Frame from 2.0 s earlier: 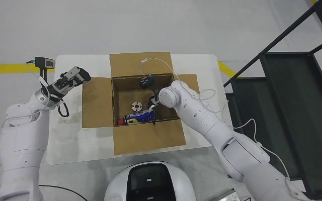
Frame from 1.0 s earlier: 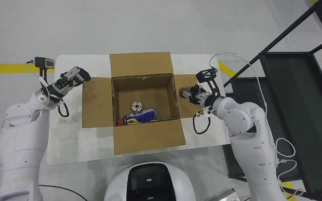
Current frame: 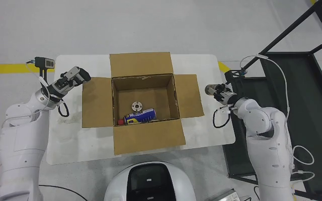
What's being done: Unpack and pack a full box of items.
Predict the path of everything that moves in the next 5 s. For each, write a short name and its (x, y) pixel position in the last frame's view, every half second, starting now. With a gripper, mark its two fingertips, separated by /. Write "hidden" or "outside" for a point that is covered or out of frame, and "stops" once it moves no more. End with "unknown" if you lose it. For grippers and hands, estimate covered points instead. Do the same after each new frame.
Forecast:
metal cylinder: (212, 90) (218, 93) (216, 97) stops
robot's right gripper: (207, 89)/(216, 88) (212, 90)/(220, 91) (210, 95)/(218, 96) (207, 85)/(227, 90) (174, 104)/(193, 87) (172, 105)/(191, 87) (140, 108)/(156, 86) (131, 110)/(147, 89) (128, 112)/(143, 93) (126, 113)/(143, 95) (128, 114)/(143, 98)

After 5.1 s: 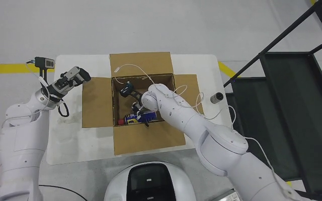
round metal flange: (137, 107) (134, 103) (131, 99) (143, 104) (170, 96) (176, 96) (203, 97) (210, 109) (207, 109) (204, 109) (203, 110)
robot's left gripper: (89, 71)/(77, 69) (89, 71)/(77, 69) (89, 71)/(77, 69) (84, 68)/(71, 64) stops
robot's right gripper: (129, 113)/(142, 100) (130, 108)/(135, 102) (127, 104)/(131, 98) (139, 109)/(143, 101) (164, 99)/(169, 92) (164, 99)/(169, 92) (201, 99)/(208, 94) (204, 110)/(210, 108) (197, 109)/(203, 107) (195, 109)/(213, 103) (196, 109)/(214, 91)

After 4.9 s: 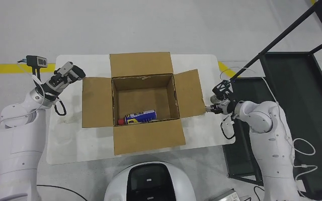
blue spray can with red cap: (138, 118) (138, 118) (138, 118) (138, 118) (138, 118) (138, 118) (138, 118) (138, 117) (139, 115) (144, 113) (149, 112)
robot's right gripper: (201, 110)/(220, 95) (189, 102)/(208, 82) (184, 103)/(202, 77) (165, 109)/(178, 82) (160, 110)/(169, 80) (144, 118)/(140, 91) (141, 120)/(139, 95) (144, 125)/(141, 100) (146, 114)/(146, 103) (157, 109)/(158, 101) (148, 122)/(151, 99)

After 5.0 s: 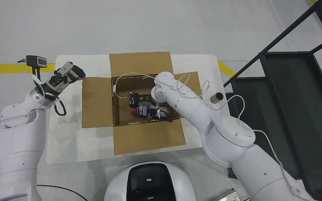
blue spray can with red cap: (149, 112) (149, 115) (147, 107) (136, 99) (167, 87) (167, 87) (215, 94) (219, 101) (223, 108) (226, 113) (227, 111)
robot's right gripper: (148, 122)/(151, 99) (147, 124)/(150, 105) (144, 115)/(145, 105) (134, 109)/(133, 95) (161, 99)/(167, 84) (162, 99)/(167, 84) (207, 99)/(214, 88) (215, 113)/(224, 105) (222, 109)/(232, 101) (219, 112)/(228, 108) (221, 108)/(230, 106)

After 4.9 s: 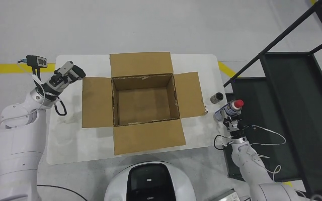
blue spray can with red cap: (228, 111) (223, 113) (221, 114) (221, 114) (221, 114) (221, 114) (221, 114) (221, 114) (223, 109) (217, 101) (205, 93)
robot's right gripper: (222, 109)/(231, 107) (215, 112)/(225, 109) (218, 125)/(242, 116) (219, 121)/(248, 104) (219, 120)/(248, 103) (222, 112)/(252, 96) (215, 119)/(241, 104) (211, 120)/(233, 107) (210, 111)/(224, 104) (224, 98)/(236, 91) (187, 94)/(198, 80)

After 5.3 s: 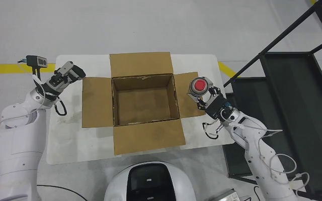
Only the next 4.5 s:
blue spray can with red cap: (199, 88) (174, 90) (155, 102) (146, 114) (145, 115) stops
robot's right gripper: (187, 93)/(198, 80) (167, 99)/(174, 83) (153, 108)/(154, 95) (147, 117)/(150, 88) (174, 97)/(193, 70) (201, 97)/(225, 80) (205, 115)/(224, 97) (198, 117)/(215, 103) (197, 116)/(211, 105) (200, 110)/(205, 105)

